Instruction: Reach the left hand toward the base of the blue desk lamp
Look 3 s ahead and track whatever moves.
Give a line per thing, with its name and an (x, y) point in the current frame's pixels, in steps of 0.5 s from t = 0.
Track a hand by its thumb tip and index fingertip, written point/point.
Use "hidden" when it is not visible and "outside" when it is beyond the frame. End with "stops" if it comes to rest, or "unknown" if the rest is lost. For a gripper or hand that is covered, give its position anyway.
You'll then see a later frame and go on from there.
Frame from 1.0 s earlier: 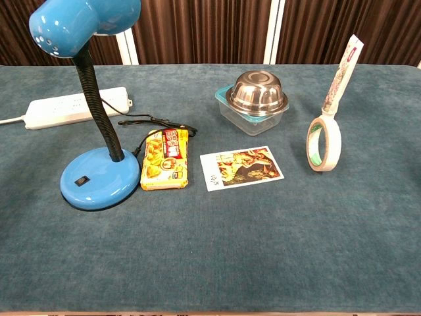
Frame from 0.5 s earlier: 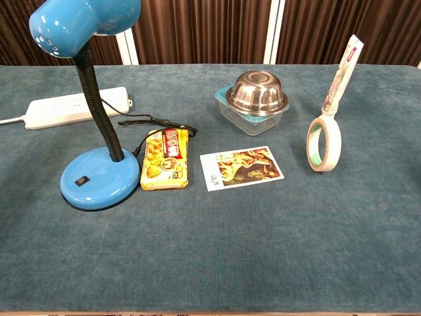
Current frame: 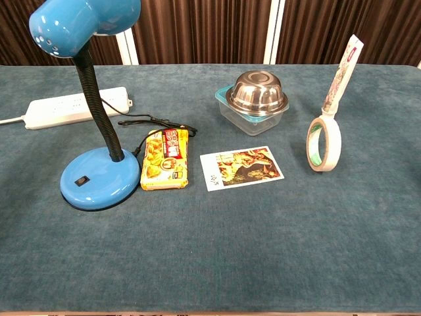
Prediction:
left robot hand: outside outside outside (12, 204)/(58, 170) (33, 209)/(77, 176) (38, 214)/(84, 179) (41, 215)/(87, 178)

